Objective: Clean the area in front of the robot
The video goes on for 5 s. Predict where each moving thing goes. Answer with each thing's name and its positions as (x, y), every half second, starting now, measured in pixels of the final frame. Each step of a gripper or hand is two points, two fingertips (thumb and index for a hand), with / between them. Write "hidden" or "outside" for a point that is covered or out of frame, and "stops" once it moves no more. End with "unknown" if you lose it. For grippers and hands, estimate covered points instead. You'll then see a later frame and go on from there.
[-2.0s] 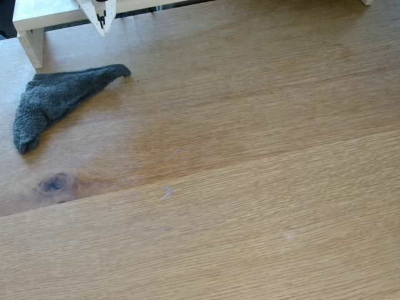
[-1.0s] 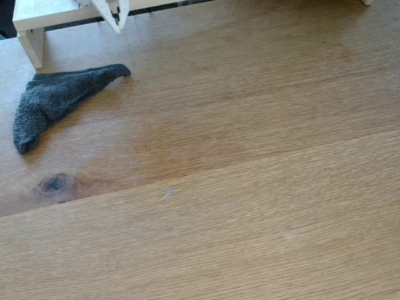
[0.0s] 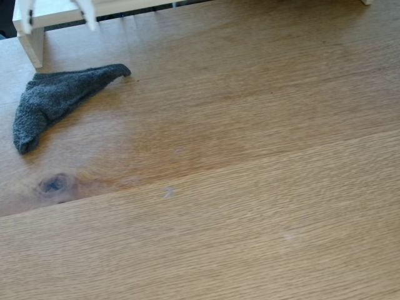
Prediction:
dark gray cloth: (57, 99) (57, 99) (57, 100) (55, 102) (74, 100) (188, 91) (194, 148) (163, 168) (132, 145) (178, 170) (185, 193)
white robot gripper: (28, 33)/(94, 30) (21, 58)/(76, 60) (19, 83)/(64, 87) (32, 98)/(70, 101) (62, 94)/(81, 95) (168, 89)/(191, 80) (175, 151)/(198, 142) (141, 171)/(165, 166) (112, 140)/(136, 139) (155, 165)/(183, 159) (162, 194)/(185, 186)
human hand: outside outside (275, 4)/(282, 10) (276, 22)/(282, 34) outside outside outside (375, 50)/(381, 67) outside outside outside

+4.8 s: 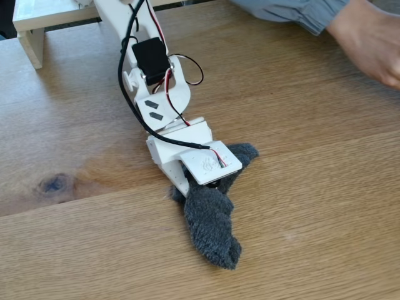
dark gray cloth: (212, 198) (145, 185) (194, 153) (152, 197) (167, 207) (181, 216) (117, 214) (80, 162) (49, 97) (40, 95) (40, 102)
white robot gripper: (191, 200)/(213, 189) (120, 186)/(144, 182) (174, 148)/(198, 140) (128, 189)/(159, 184) (144, 207)/(172, 195) (159, 224)/(185, 206) (90, 207)/(118, 199) (57, 156)/(82, 152) (32, 97)/(54, 96) (30, 82)/(57, 82) (64, 53)/(79, 51)

